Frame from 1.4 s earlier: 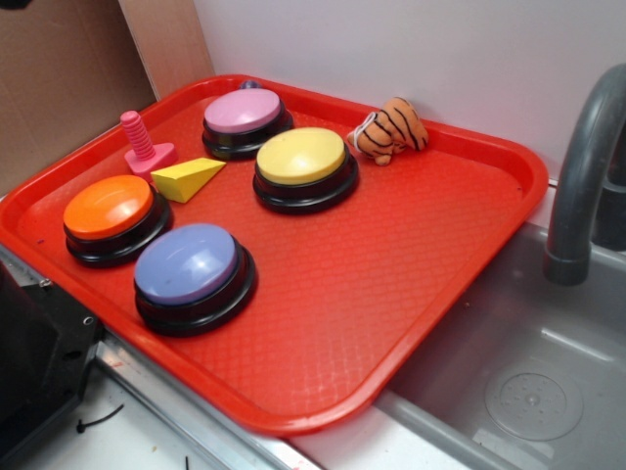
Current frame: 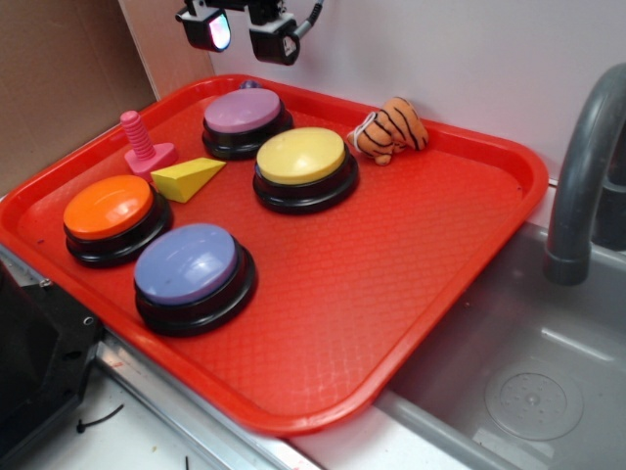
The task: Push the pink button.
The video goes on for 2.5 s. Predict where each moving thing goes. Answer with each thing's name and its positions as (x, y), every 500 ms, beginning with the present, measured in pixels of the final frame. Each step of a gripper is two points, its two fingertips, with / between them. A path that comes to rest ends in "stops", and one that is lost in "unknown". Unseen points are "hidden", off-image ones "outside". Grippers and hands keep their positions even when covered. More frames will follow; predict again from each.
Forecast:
robot's right gripper: (220, 48)/(275, 57) (193, 95)/(245, 107) (198, 101)/(247, 113) (216, 99)/(263, 112) (186, 70)/(237, 82) (157, 37)/(213, 47)

